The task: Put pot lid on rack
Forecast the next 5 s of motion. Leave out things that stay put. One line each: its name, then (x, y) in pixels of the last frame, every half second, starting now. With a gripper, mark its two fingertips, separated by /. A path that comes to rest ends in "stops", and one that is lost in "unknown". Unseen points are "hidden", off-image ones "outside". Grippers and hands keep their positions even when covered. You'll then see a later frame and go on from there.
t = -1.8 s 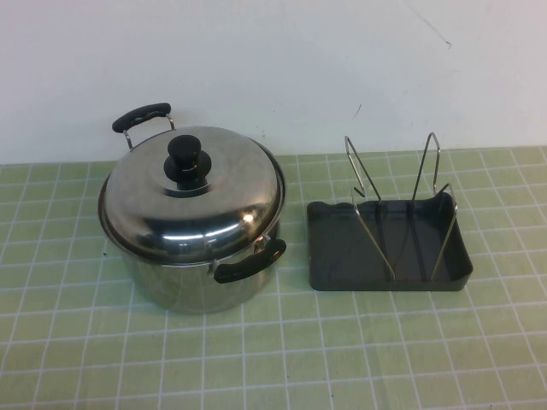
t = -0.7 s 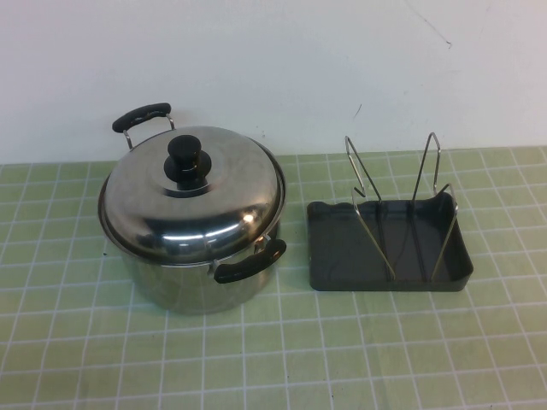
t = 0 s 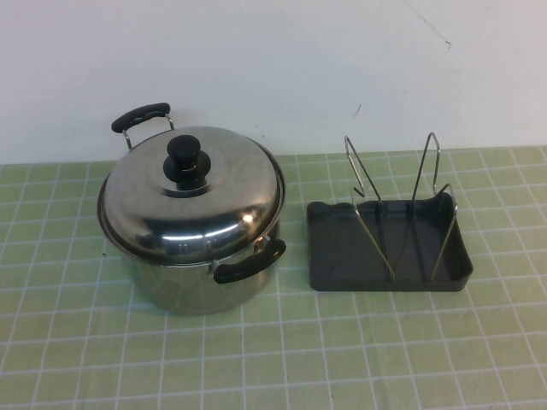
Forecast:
steel pot lid with black knob: (191, 193) (191, 193) (191, 193) (191, 193) (194, 180) (246, 123) (399, 63) (443, 57) (454, 71) (490, 93) (509, 93)
robot's left gripper: outside outside (116, 112)/(166, 137) (170, 130)/(217, 151) (184, 141)/(209, 152) (186, 47)/(213, 56) outside outside outside outside/(508, 39) (465, 15)/(534, 80)

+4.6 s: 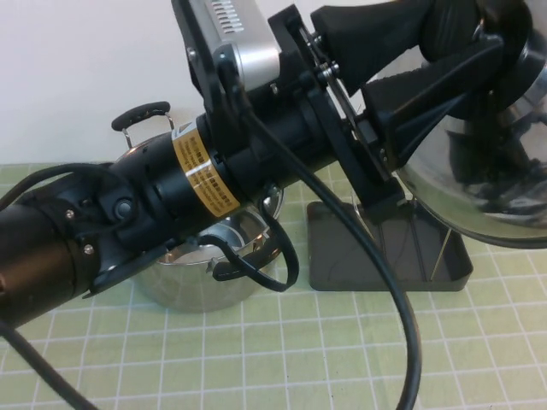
steel pot lid with black knob: (500, 96) (511, 92) (527, 106) (496, 106) (420, 121) (399, 163) (400, 170) (401, 177) stops
robot's left gripper: (472, 6)/(509, 46) (455, 14)/(528, 78) (346, 8)/(427, 65) (164, 29)/(169, 30) (126, 103)/(127, 104) (147, 140)/(148, 140) (184, 204)/(184, 204) (57, 141)/(57, 141) outside outside outside
robot's right gripper: outside outside outside (537, 86)/(541, 83) (398, 97)/(403, 97) (370, 153)/(376, 152) (358, 160)/(384, 153) (435, 94)/(470, 88) (513, 103)/(515, 101) outside outside

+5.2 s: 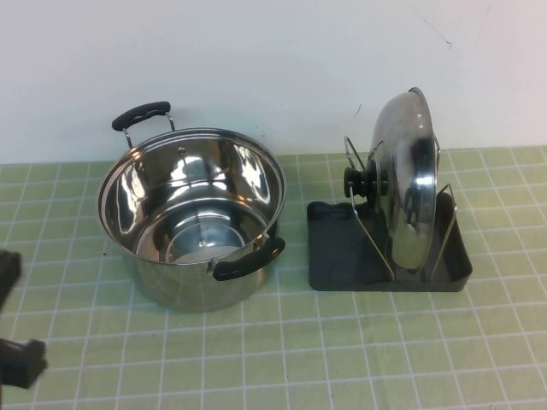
robot's left gripper: (5, 257)/(5, 257) (110, 327)/(111, 327) (101, 327)/(102, 327) (89, 327)/(89, 327) outside outside outside outside stops

